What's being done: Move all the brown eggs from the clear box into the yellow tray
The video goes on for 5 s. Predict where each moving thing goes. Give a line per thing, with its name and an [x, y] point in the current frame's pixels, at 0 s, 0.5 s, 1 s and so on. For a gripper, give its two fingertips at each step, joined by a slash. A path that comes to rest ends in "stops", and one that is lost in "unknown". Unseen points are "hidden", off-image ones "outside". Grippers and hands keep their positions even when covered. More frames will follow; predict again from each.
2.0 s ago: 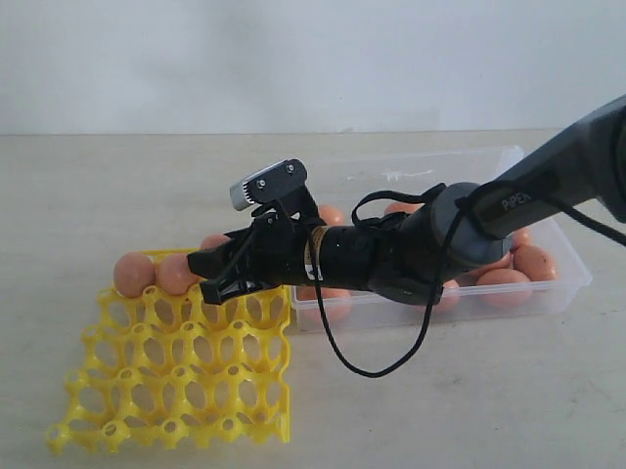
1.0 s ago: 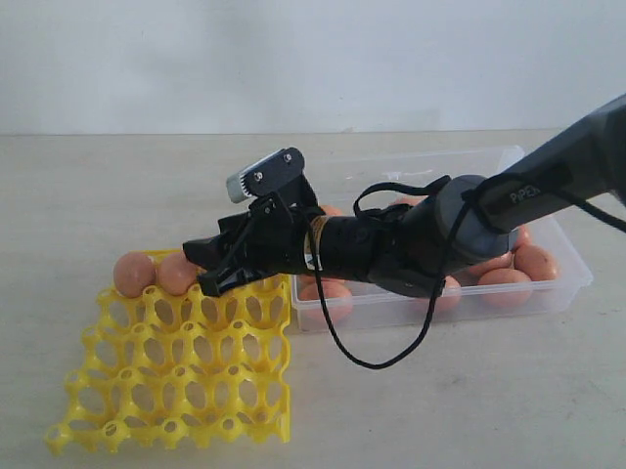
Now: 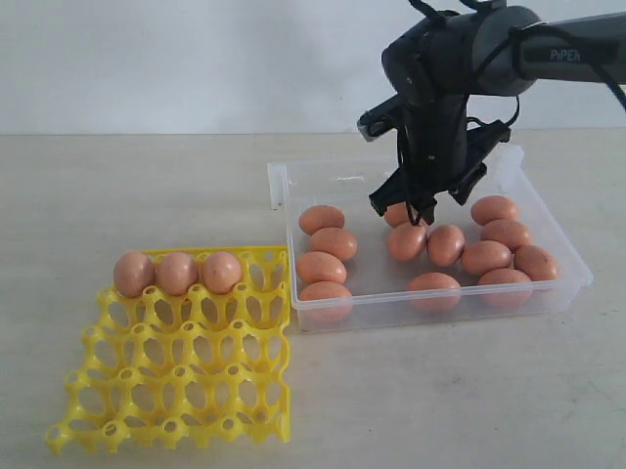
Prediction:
brown egg: [404, 214] [408, 216] [411, 220] hidden [328, 163] hidden hidden hidden hidden [253, 251] [257, 258]
brown egg: [406, 241] [405, 246] [408, 256] [412, 263] [412, 263] [412, 263] [412, 263] hidden hidden hidden hidden
robot's right gripper: [427, 216]/[456, 198] [394, 201]/[402, 173] [400, 232]/[403, 204] [405, 240]/[407, 213] [340, 211]/[359, 191] [305, 111]/[338, 107] outside [197, 264]/[232, 246] [223, 241]/[257, 226] [236, 259]/[269, 243] [240, 257]/[273, 239]

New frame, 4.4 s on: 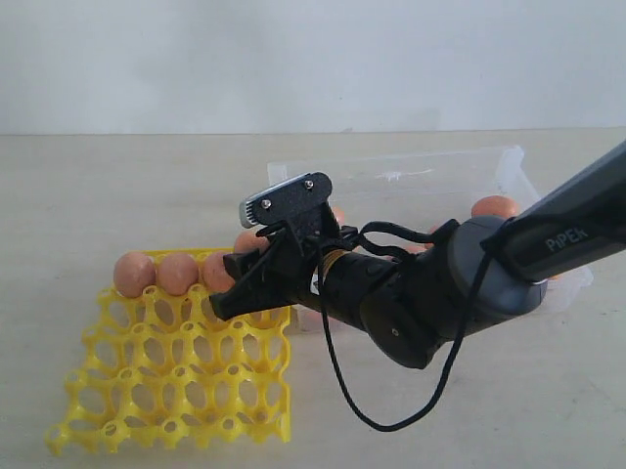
brown egg: [252, 250] [257, 256] [261, 262] [265, 269] stops
brown egg: hidden hidden hidden [412, 263] [412, 263] [412, 263] [412, 263] [412, 261] [413, 258] hidden [356, 160]
robot's right gripper: [232, 263]/[264, 246] [240, 256]/[273, 239] [232, 258]/[277, 231] [416, 44]/[457, 29] outside outside [428, 218]/[429, 213] [410, 252]/[413, 213] [408, 278]/[409, 242] [395, 267]/[408, 239] [316, 102]/[357, 82]

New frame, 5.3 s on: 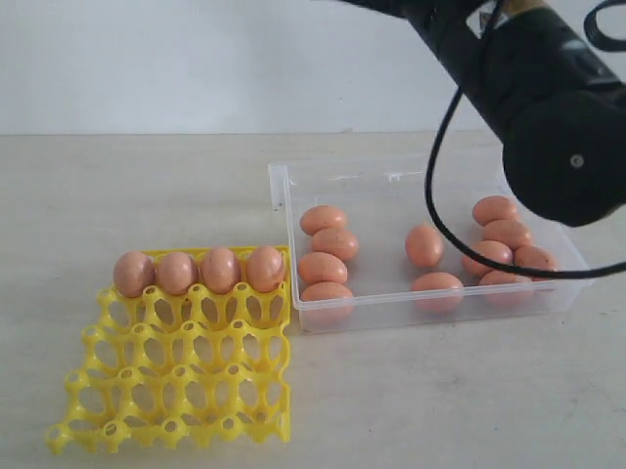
brown egg: hidden [80, 321] [88, 318] [95, 314] [101, 312] hidden [115, 313] stops
brown egg: [424, 245] hidden hidden hidden hidden hidden [404, 270] [404, 270] [404, 270] [393, 267] [367, 262]
robot's right gripper: outside [53, 353]/[95, 316] [65, 326]/[99, 290] [83, 334]/[110, 294] [81, 337]/[110, 290] [80, 322]/[108, 275] [154, 84]/[175, 76] outside outside [408, 261]/[411, 245] [374, 245]/[375, 200]

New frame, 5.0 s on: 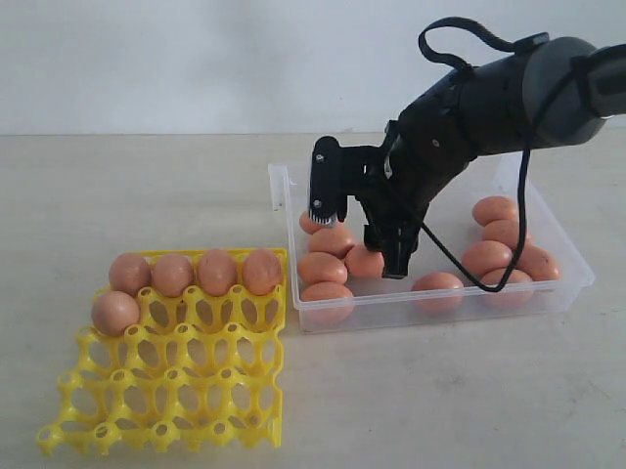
brown egg: [367, 262] [378, 286] [379, 296] [379, 296] [379, 296] [380, 294] [387, 282] [385, 267] [381, 252] hidden [158, 274]
robot's right gripper: [374, 245]/[375, 200] [366, 249]/[367, 200] [355, 175]/[379, 143] [387, 221]/[387, 221] [388, 270]/[395, 242] [372, 278]/[375, 231] [372, 304]/[374, 258] [379, 306]/[383, 272] [362, 268]/[376, 239] [333, 13]/[376, 13] [135, 195]/[176, 174]

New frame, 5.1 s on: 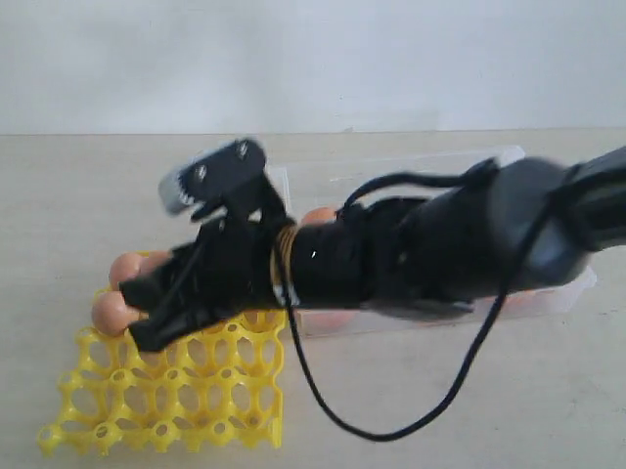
brown egg: [158, 274] [148, 302] [156, 287] [158, 287] [158, 300] [160, 308] stops
robot's right gripper: [129, 284]/[167, 258] [112, 317]/[144, 288] [132, 298]/[163, 270] [133, 298]/[165, 269] [131, 313]/[162, 280] [115, 306]/[158, 261] [314, 148]/[342, 143] [435, 211]/[455, 197] [449, 197]/[445, 161] [480, 260]/[467, 225] [479, 273]/[466, 238]

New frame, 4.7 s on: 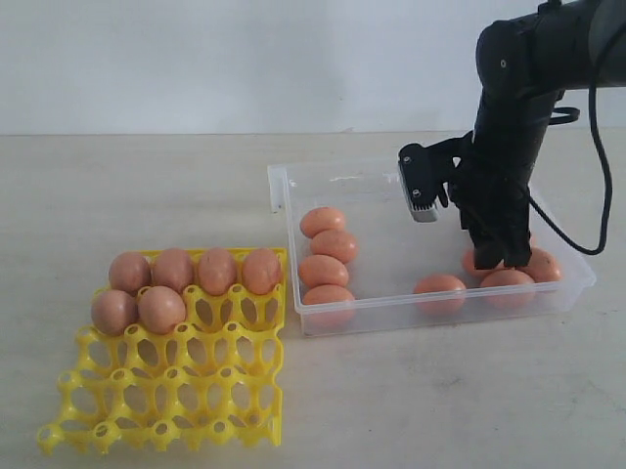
brown egg: [488, 259] [495, 259] [473, 238] [426, 163] [445, 86] [273, 139] [187, 228] [182, 283] [187, 293] [187, 298] [187, 303]
robot's right gripper: [480, 263]/[467, 228] [486, 277]/[474, 243] [491, 276]/[495, 248] [387, 144]/[414, 132] [430, 93]/[478, 73] [232, 64]/[274, 61] [152, 296]/[191, 281] [158, 296]/[198, 281] [172, 325]/[209, 302] [173, 328]/[212, 301] [178, 337]/[213, 301]

